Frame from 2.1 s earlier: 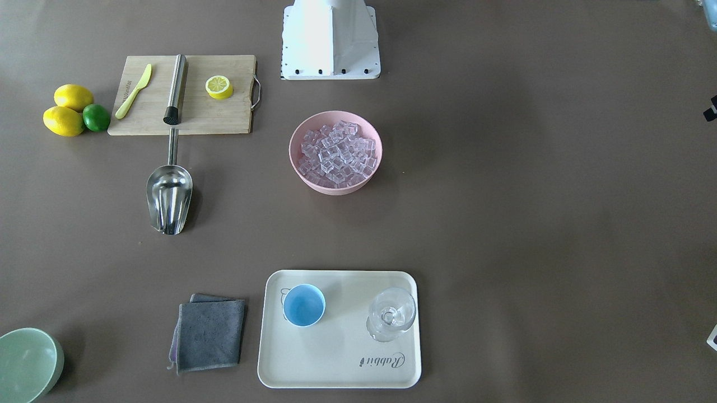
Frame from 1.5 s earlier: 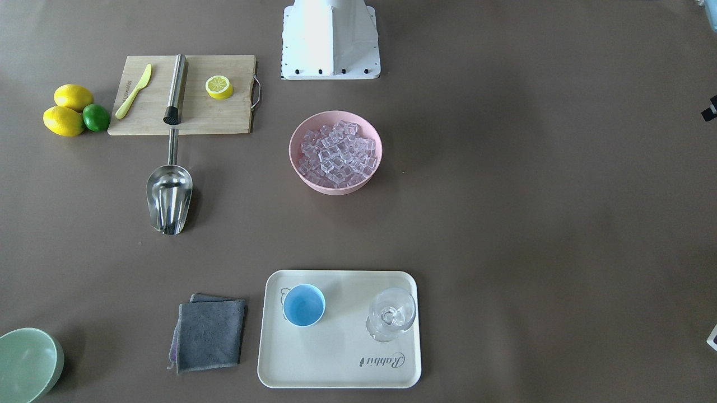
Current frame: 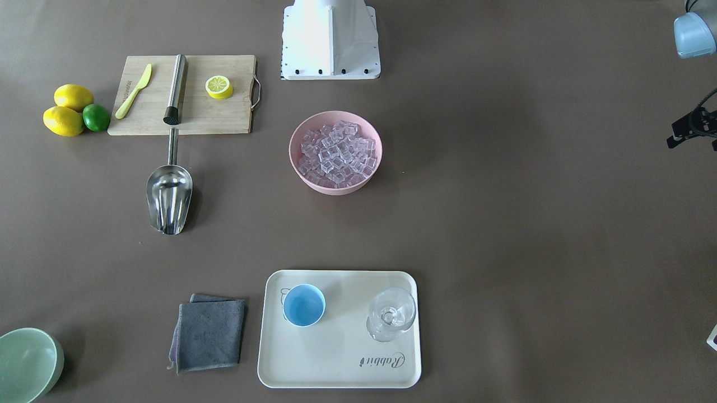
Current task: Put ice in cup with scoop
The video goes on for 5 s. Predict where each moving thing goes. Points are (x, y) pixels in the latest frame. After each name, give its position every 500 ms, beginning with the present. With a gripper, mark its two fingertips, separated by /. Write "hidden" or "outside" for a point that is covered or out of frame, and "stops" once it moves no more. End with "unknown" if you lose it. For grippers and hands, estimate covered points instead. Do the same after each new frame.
metal ice scoop: (170, 190) (170, 190) (170, 190) (170, 190) (170, 190) (170, 190) (167, 188) (155, 188) (136, 196) (124, 200) (137, 190)
robot's left gripper: outside/(674, 142) (709, 149)/(665, 145) (667, 163)/(625, 150) (598, 180)/(560, 156) (542, 182)/(511, 154) (492, 171)/(465, 145) (449, 158)/(429, 128) (439, 164)/(424, 132) (427, 174)/(419, 142) (416, 172)/(410, 140) (414, 173)/(408, 141)
robot's right gripper: outside (76, 149)/(29, 153) (156, 145)/(113, 146) (186, 143)/(146, 144) (193, 149)/(156, 151) (187, 150)/(168, 151) (182, 146)/(173, 146) (164, 148)/(154, 149) (113, 162)/(102, 164) (109, 154)/(98, 159) (108, 147)/(98, 153)

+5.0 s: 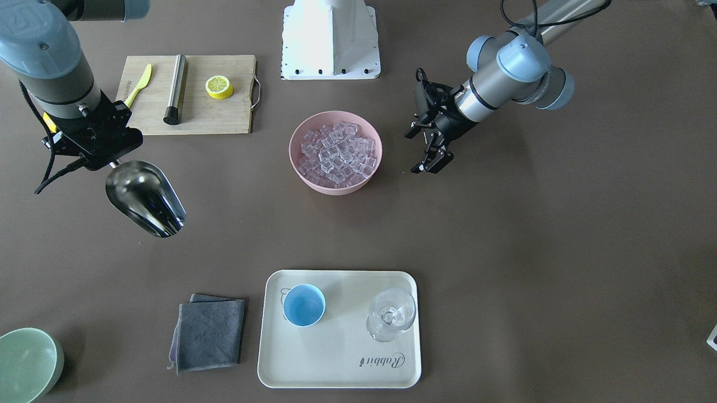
metal ice scoop: (138, 189) (160, 169) (183, 149) (213, 127) (248, 104) (271, 94) (280, 99) (290, 103) (295, 109) (296, 117) (298, 124)
robot's left gripper: (414, 174)/(408, 141) (404, 187)/(398, 155) (396, 190)/(391, 158) (393, 184)/(388, 152) (392, 180)/(385, 147) (391, 180)/(384, 147) (391, 180)/(384, 147) (389, 180)/(382, 148) (385, 180)/(378, 148) stops
robot's right gripper: (109, 147)/(98, 152) (115, 137)/(106, 144) (131, 105)/(121, 112) (166, 77)/(158, 84) (210, 56)/(203, 63) (232, 41)/(225, 47) (248, 42)/(241, 48) (256, 53)/(249, 58) (263, 63)/(257, 68) (266, 76)/(260, 82) (260, 83)/(254, 88)

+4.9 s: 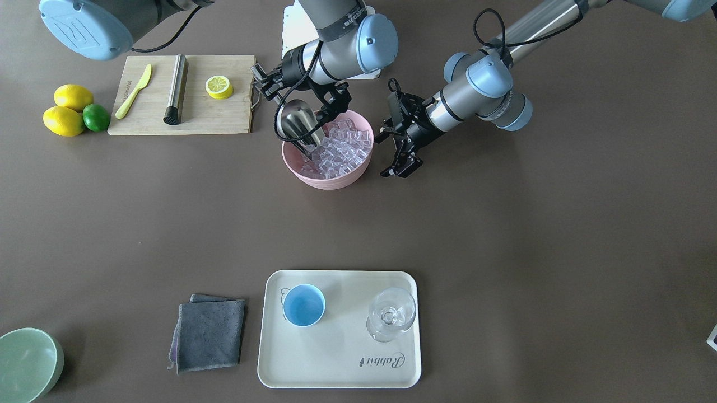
metal ice scoop: (298, 123) (299, 126) (301, 126) (304, 126) (307, 125) stops
portion of clear ice cubes: (332, 150) (332, 149) (333, 148) (335, 147) (337, 147) (337, 147) (337, 146) (336, 142) (333, 138) (328, 136) (323, 134)
robot's left gripper: (383, 178)/(376, 146) (383, 178)/(376, 147) (385, 178)/(378, 147) (387, 178)/(380, 147) (389, 179)/(381, 148) (388, 179)/(381, 148) (389, 183)/(381, 152) (398, 191)/(389, 158) stops
robot's right gripper: (262, 82)/(256, 87) (256, 89)/(251, 95) (265, 99)/(259, 105) (265, 98)/(260, 104) (266, 97)/(261, 103) (267, 102)/(262, 108) (270, 108)/(265, 114) stops

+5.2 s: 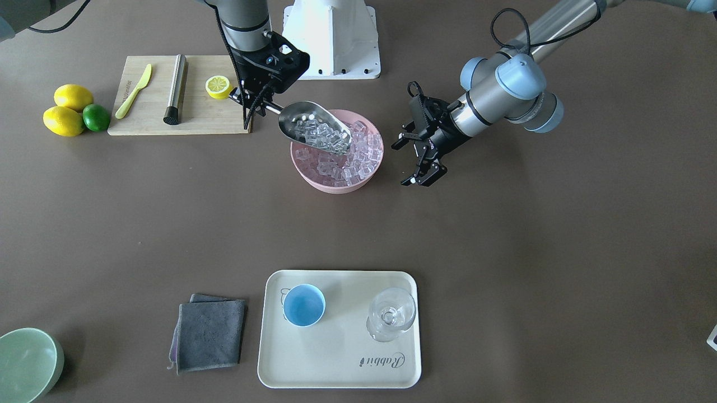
metal ice scoop: (310, 124) (289, 145) (269, 178) (250, 216) (249, 237) (264, 245) (278, 253) (280, 257) (281, 259) (281, 262) (279, 254)
portion of clear ice cubes: (322, 133) (301, 158) (280, 192) (259, 230) (256, 252) (270, 259) (284, 267) (286, 270) (287, 273) (288, 276) (291, 278)
robot's right gripper: (268, 108)/(262, 114) (261, 118)/(254, 123) (238, 146)/(229, 151) (223, 173)/(213, 177) (235, 192)/(225, 195) (250, 197)/(239, 201) (253, 195)/(243, 200) (252, 192)/(242, 197) (247, 197)/(237, 202) (249, 192)/(239, 197) (244, 182)/(234, 188)

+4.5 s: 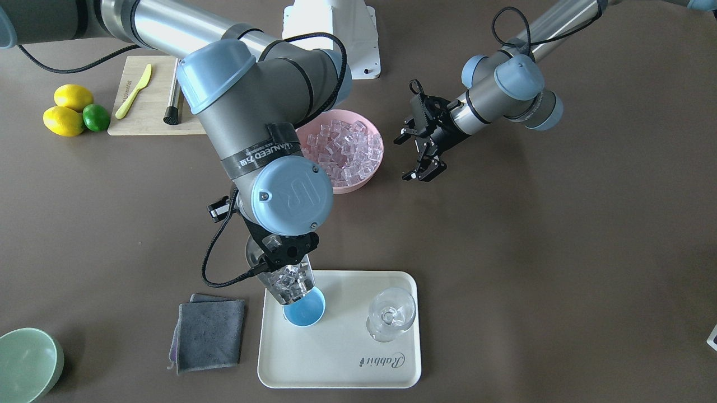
metal ice scoop: (281, 262) (279, 254) (276, 248) (272, 246) (266, 244) (188, 226) (109, 208) (120, 198) (143, 189) (156, 184) (161, 184)
portion of clear ice cubes: (288, 276) (291, 278) (296, 284) (302, 297) (308, 309) stops
robot's left gripper: (405, 181)/(397, 148) (405, 181)/(397, 148) (405, 181)/(397, 148) (405, 181)/(397, 148) (406, 181)/(398, 148) (441, 188)/(428, 155) (532, 191)/(505, 161) (626, 185)/(585, 161) (699, 164)/(653, 148) outside/(702, 134) outside
robot's right gripper: (249, 192)/(239, 197) (244, 182)/(233, 187) (241, 178)/(231, 184) (240, 177)/(230, 183) (230, 177)/(219, 183) (175, 173)/(164, 179) (105, 147)/(92, 151) (127, 142)/(116, 143) (167, 140)/(158, 140) (176, 136)/(167, 136) (180, 139)/(171, 138)

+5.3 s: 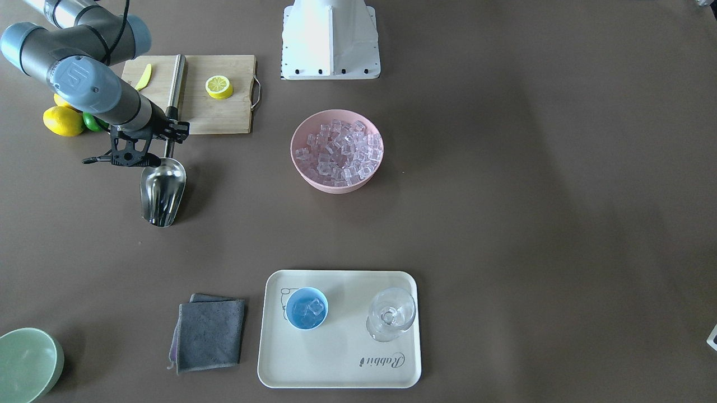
robot's right gripper: (181, 140)/(172, 140) (188, 140)/(171, 139) (197, 137)/(159, 137) (164, 153)/(124, 152) (60, 165)/(14, 169) outside outside stops

